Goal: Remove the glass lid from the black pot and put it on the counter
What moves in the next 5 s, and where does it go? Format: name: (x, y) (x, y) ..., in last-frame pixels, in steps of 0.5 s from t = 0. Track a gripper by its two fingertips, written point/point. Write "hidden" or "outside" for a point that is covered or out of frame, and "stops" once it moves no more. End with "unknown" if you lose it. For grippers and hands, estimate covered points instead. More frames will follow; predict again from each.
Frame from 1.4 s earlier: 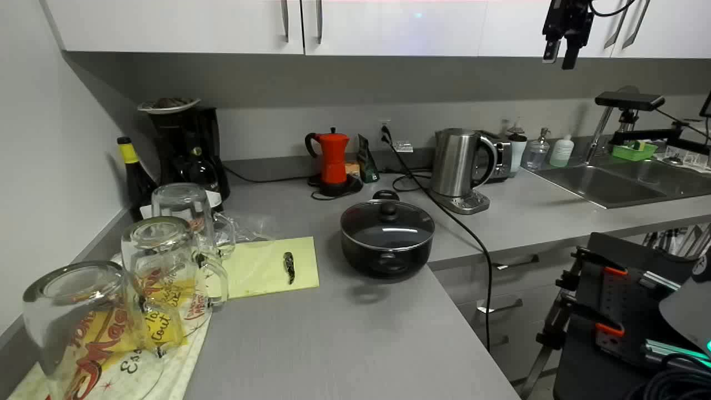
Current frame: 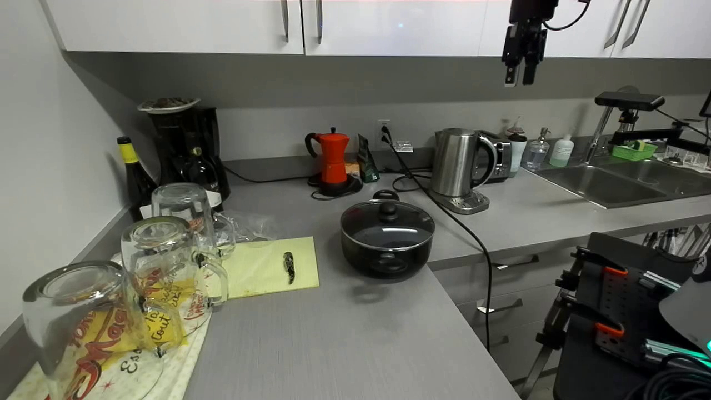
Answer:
glass lid with black knob: (388, 223) (388, 223) (388, 223) (388, 223) (388, 223) (388, 223) (388, 223) (388, 223) (388, 223) (385, 213) (383, 201)
gripper: (528, 84)/(511, 87) (491, 92)/(476, 101) (454, 110)/(442, 123) (423, 130)/(411, 143) (405, 152)/(394, 167) (396, 170)/(388, 186) (396, 185)/(390, 202) (395, 197)/(392, 213) (393, 202)/(391, 215) (392, 204)/(391, 213) (388, 191)/(387, 199)

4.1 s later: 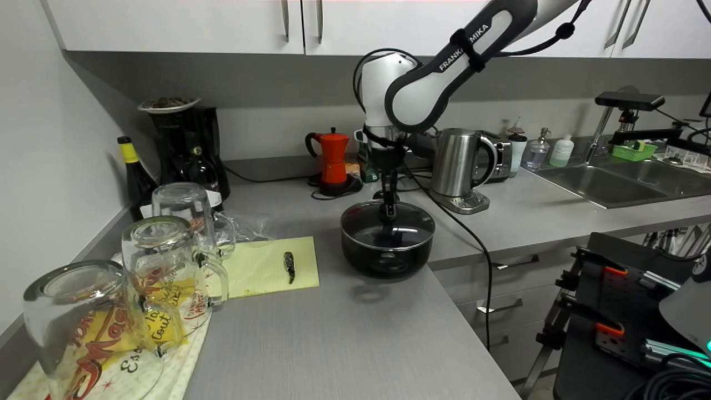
glass lid with black knob: (388, 223) (385, 211) (382, 199) (385, 205) (391, 222) (404, 242) (435, 273) (441, 306) (447, 339) (444, 362) (441, 382)
gripper: (393, 203)/(391, 215) (392, 204)/(391, 213) (387, 186)/(386, 195) (385, 167)/(385, 176) (384, 187)/(388, 199) (399, 212)/(410, 226) (427, 244)/(446, 258) (432, 272)/(455, 286) (433, 304)/(458, 318) (432, 334)/(459, 348) (425, 347)/(452, 362)

